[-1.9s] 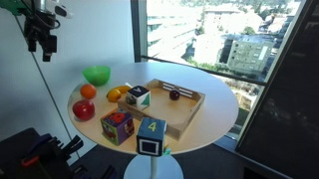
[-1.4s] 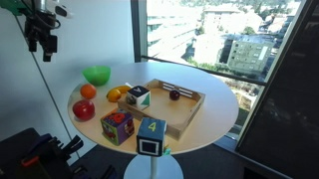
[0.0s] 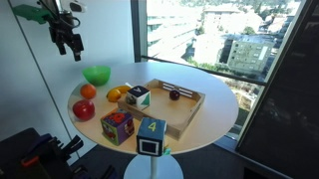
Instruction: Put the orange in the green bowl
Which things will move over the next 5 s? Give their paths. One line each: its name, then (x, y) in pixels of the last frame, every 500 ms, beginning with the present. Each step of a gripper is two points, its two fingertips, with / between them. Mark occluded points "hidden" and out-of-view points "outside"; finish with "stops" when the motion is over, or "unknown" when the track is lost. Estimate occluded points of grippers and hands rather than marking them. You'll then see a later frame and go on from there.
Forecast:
gripper: (77, 61)/(64, 55) (81, 68)/(67, 63) (82, 70)/(68, 66) (82, 72)/(68, 68) (86, 79)/(72, 75) (91, 85)/(77, 81) (94, 86)/(79, 83) (94, 86)/(79, 84) (95, 87)/(80, 85) (95, 89)/(80, 87) (95, 90)/(82, 89)

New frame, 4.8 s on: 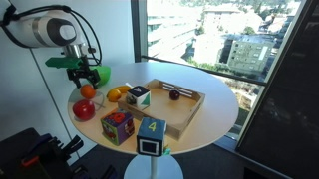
orange: (88, 91) (89, 91) (89, 89) (88, 82) (90, 76) (93, 71) (95, 65) (95, 66) (95, 68) (96, 74) (96, 77)
gripper: (96, 89)/(80, 88) (96, 90)/(84, 90) (95, 89)/(84, 88) (95, 82)/(83, 80) (97, 73)/(86, 71) (99, 66)/(89, 64) (100, 65)/(91, 63) (100, 66)/(91, 64) (100, 68)/(91, 66) (103, 71)/(91, 68) (102, 71)/(90, 69)

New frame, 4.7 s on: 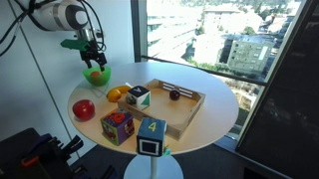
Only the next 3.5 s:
gripper: (103, 71)/(91, 68) (101, 70)/(90, 67) (100, 66)/(88, 64) (99, 67)/(88, 65) (97, 70)/(86, 68) (92, 73)/(81, 71) (86, 70)/(75, 67) (82, 64)/(69, 62)

